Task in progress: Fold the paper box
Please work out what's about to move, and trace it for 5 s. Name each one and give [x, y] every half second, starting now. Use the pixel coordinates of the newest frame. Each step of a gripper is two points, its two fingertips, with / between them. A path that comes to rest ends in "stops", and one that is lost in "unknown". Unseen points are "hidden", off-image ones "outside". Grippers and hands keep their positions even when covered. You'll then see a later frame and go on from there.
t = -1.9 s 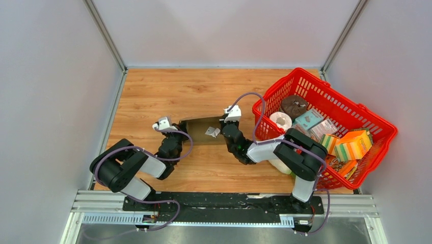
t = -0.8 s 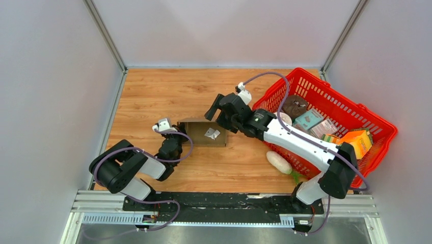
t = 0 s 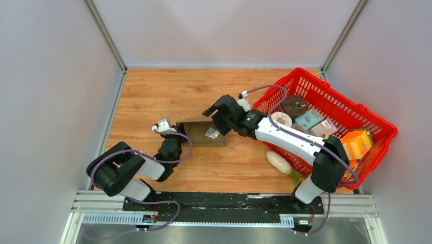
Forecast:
robot's left gripper: [183, 123]/[183, 123] [182, 125]/[182, 125] [180, 130]/[183, 129] [178, 135]/[183, 134] [194, 130]/[197, 130] [201, 140]/[202, 140] [202, 141]/[203, 141] [201, 140]/[203, 140] [206, 143]/[207, 143] [200, 144]/[200, 144] [189, 144]/[190, 144]
robot's right gripper: [204, 113]/[214, 125] [210, 121]/[213, 125] [213, 122]/[216, 126] [212, 125]/[219, 128] [214, 132]/[226, 133] [220, 137]/[235, 135] [220, 128]/[235, 125] [223, 131]/[237, 129] [222, 131]/[237, 130] [221, 134]/[236, 133] [216, 129]/[231, 127]

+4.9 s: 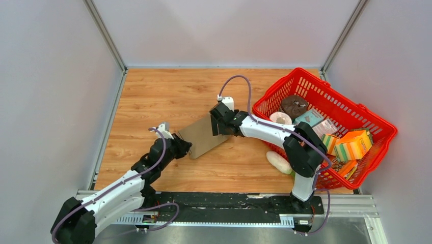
brown cardboard box: [205, 136] [205, 137] [204, 137] [203, 137] [203, 135] [204, 135] [205, 135] [203, 134] [203, 141] [206, 146] [208, 146]
robot's left gripper: [190, 143]/[190, 143] [179, 146]/[185, 142] [180, 145]/[186, 140] [177, 146]/[183, 139] [181, 148]/[187, 140] [186, 144]/[191, 137] [190, 142]/[193, 137] [185, 138]/[187, 134] [185, 143]/[188, 139] [188, 149]/[190, 145] [188, 150]/[189, 145]
robot's right gripper: [217, 130]/[232, 128] [207, 117]/[219, 114] [213, 118]/[218, 117] [216, 115]/[217, 115] [217, 115]/[217, 115] [217, 115]/[217, 115] [217, 115]/[218, 115] [211, 117]/[222, 114] [200, 147]/[212, 129] [201, 163]/[209, 145] [205, 155]/[208, 150]

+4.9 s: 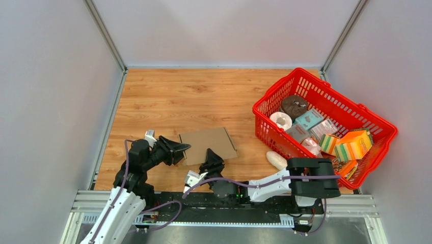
brown cardboard box: [208, 146] hidden [219, 151] [221, 154] stops
robot's left gripper: [189, 150]/[190, 146] [169, 140]/[176, 134] [175, 141]/[181, 140] [191, 136]/[197, 137] [196, 132]/[203, 134] [203, 133]/[206, 135] [204, 138]/[205, 138] [202, 138]/[202, 138] [199, 139]/[199, 139] stops
robot's right gripper: [205, 155]/[208, 149] [208, 152]/[211, 147] [209, 152]/[213, 146] [217, 156]/[220, 151] [216, 156]/[220, 151] [216, 156]/[219, 151] [216, 156]/[220, 152] [216, 156]/[219, 152] [214, 155]/[217, 150] [212, 152]/[219, 144] [218, 150]/[233, 140]

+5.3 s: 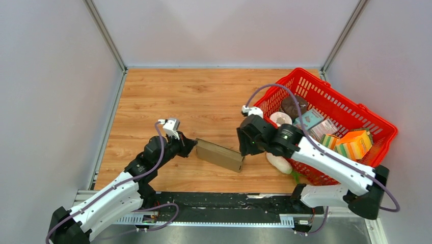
robot's right gripper: [241, 150]/[252, 147] [244, 158]/[249, 156] [243, 157]/[244, 157] [244, 156]/[244, 156] [243, 157]/[243, 156] [243, 155]/[243, 155] [241, 157]/[243, 157] [233, 162]/[245, 153] [225, 161]/[233, 146] [221, 157]/[231, 140] [221, 154]/[229, 141]

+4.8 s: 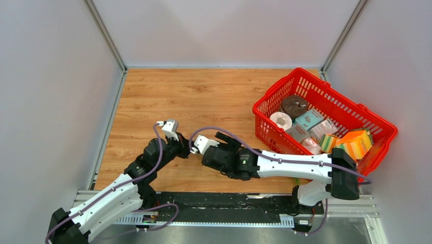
robot's left gripper: [197, 142]/[197, 142] [196, 143]/[196, 143] [182, 148]/[191, 148] [186, 138]/[192, 136] [192, 139]/[194, 139] [193, 142]/[195, 142] [195, 139]/[196, 140] [197, 141]/[197, 141] [193, 142]/[193, 142] stops

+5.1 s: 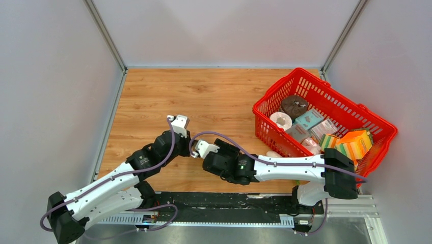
brown cardboard box: [219, 152] [219, 152] [219, 152] [218, 154] [218, 153] [217, 151] [217, 146] [213, 147] stops
robot's left gripper: [191, 141]/[193, 141] [193, 141]/[193, 141] [194, 142]/[194, 142] [193, 141]/[193, 141] [180, 139]/[187, 139] [190, 129]/[198, 128] [192, 129]/[198, 128] [178, 132]/[182, 131] [182, 135]/[186, 136] [185, 132]/[189, 133] [188, 130]/[188, 130]
robot's right gripper: [221, 157]/[228, 145] [221, 157]/[228, 145] [221, 158]/[228, 145] [222, 157]/[228, 147] [223, 155]/[227, 148] [222, 156]/[226, 148] [225, 151]/[229, 146] [219, 155]/[222, 149] [214, 155]/[218, 149] stops

